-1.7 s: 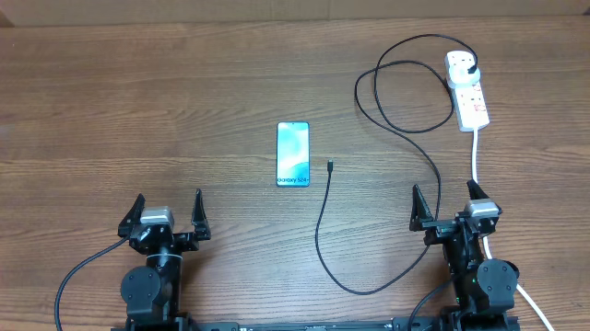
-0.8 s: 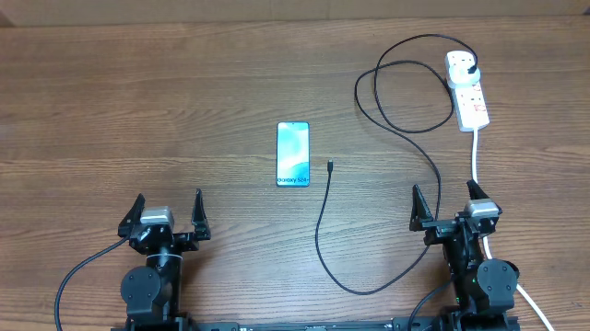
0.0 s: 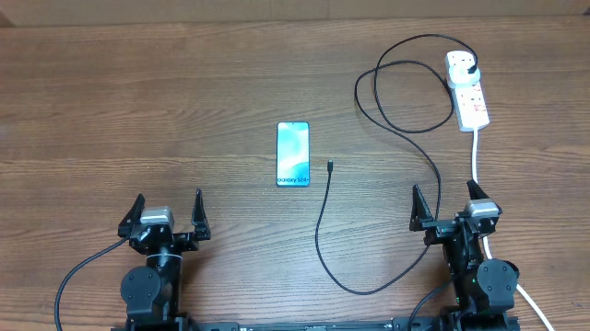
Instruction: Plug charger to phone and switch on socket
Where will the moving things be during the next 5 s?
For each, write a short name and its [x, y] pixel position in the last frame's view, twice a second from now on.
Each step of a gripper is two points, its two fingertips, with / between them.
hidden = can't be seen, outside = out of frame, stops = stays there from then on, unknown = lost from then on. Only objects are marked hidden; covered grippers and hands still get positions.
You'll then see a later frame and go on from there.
robot's left gripper: [145, 196]/[195, 193] [168, 186]/[214, 192] [144, 181]/[197, 204] [138, 139]/[197, 154] [199, 120]/[247, 123] [260, 131]/[312, 134] [256, 138]/[305, 136] [268, 139]/[313, 138] [272, 136]/[316, 133] [273, 136]/[317, 130] [273, 132]/[316, 126]

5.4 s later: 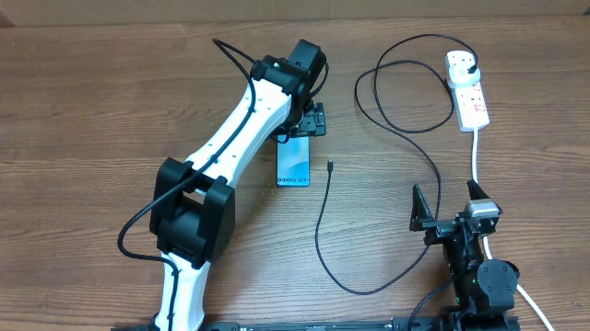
robot's left gripper: [268, 135]/[311, 130] [268, 139]/[310, 135] [267, 144]/[309, 140] [271, 147]/[312, 144] [271, 152]/[311, 151] stops

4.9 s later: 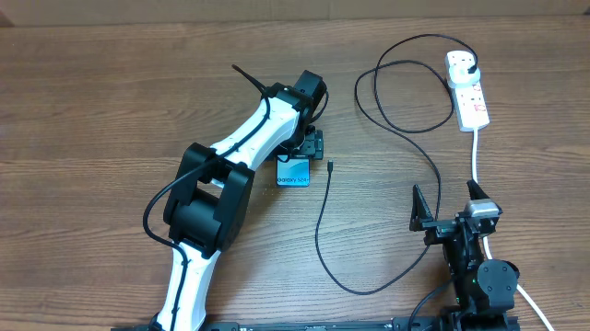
blue-screen smartphone: [293, 154] [293, 154] [293, 154] [293, 155] [292, 156] [291, 158] [298, 156] [315, 136] [311, 108] [304, 95] [300, 91]
robot's left gripper: [273, 156]/[310, 156] [273, 156]/[310, 156] [275, 156]/[308, 155] [276, 155]/[308, 155] [278, 155]/[306, 155] [277, 157]/[305, 157] [283, 160]/[311, 159] [307, 144]/[328, 129] [306, 116]/[314, 89] [301, 105]/[304, 74] [299, 103]/[301, 72]

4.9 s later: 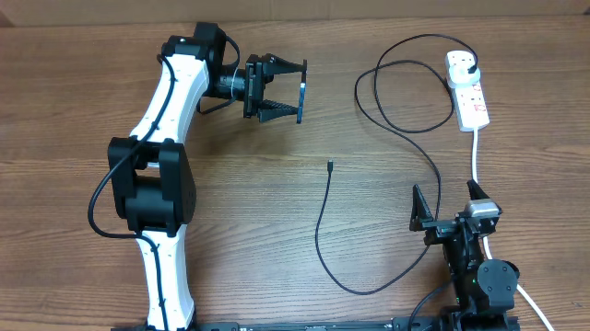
blue-screen smartphone: [302, 92] [292, 87] [288, 85] [288, 85] [292, 90] [301, 100] [303, 104] stops
robot's left gripper: [300, 105]/[303, 73] [289, 98]/[290, 67] [288, 98]/[289, 66] [287, 98]/[289, 67] [287, 101]/[289, 69] [297, 110]/[303, 79] [303, 118]/[312, 89] [304, 120]/[314, 91] stops
robot's right gripper: [418, 187]/[469, 181] [415, 185]/[465, 175] [409, 228]/[432, 185] [403, 171]/[440, 155] [345, 116]/[371, 105] [300, 118]/[342, 125] [305, 106]/[338, 114] [307, 111]/[334, 118] [310, 115]/[329, 119] [316, 115]/[325, 117] [318, 116]/[320, 116]

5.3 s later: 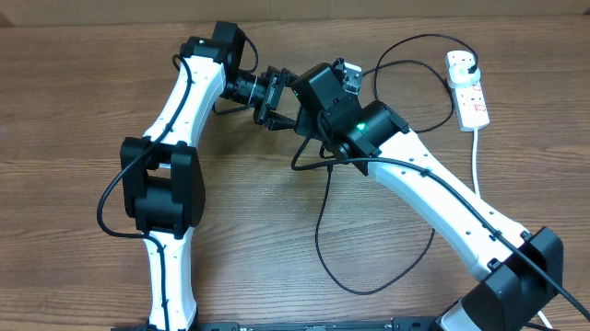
blue-screen smartphone: [306, 108] hidden hidden [354, 75] [323, 47] [297, 49] [271, 52] [267, 57] [260, 61] [257, 59] [256, 56]
robot's left gripper: [307, 122]/[317, 93] [306, 120]/[318, 88] [274, 102]/[286, 62] [240, 76]/[261, 40] [243, 84]/[255, 30] [267, 81]/[272, 30] [262, 77]/[267, 34] [257, 72]/[260, 33] [256, 68]/[259, 37] [256, 62]/[257, 44] [256, 55]/[256, 55]
robot's right gripper: [319, 116]/[319, 116] [320, 115]/[320, 115] [336, 110]/[336, 110] [368, 82]/[368, 82] [337, 56]/[337, 56] [292, 65]/[292, 65] [290, 62]/[290, 62] [285, 66]/[285, 66] [281, 70]/[281, 70] [275, 68]/[275, 68] [276, 64]/[276, 65]

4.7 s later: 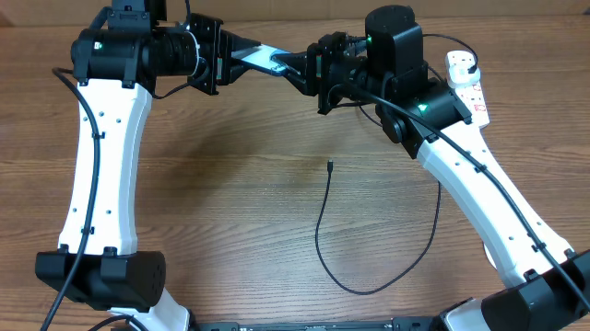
blue-screen smartphone: [257, 58] [254, 54] [241, 66] [226, 86] [247, 91] [241, 92] [234, 93] stops
robot's left gripper: [256, 60]/[257, 48] [256, 55]/[256, 54] [237, 61]/[237, 60] [208, 72]/[209, 72] [247, 91]/[247, 91] [250, 93]/[250, 93] [229, 93]/[229, 93] stops
robot's right gripper: [275, 66]/[275, 66] [266, 58]/[269, 85] [288, 54]/[305, 99] [359, 98]/[395, 127] [361, 123]/[399, 148] [342, 159]/[368, 171] [337, 172]/[353, 177] [327, 169]/[341, 172] [328, 171]/[341, 173] [329, 172]/[336, 173] [330, 173]/[333, 174]

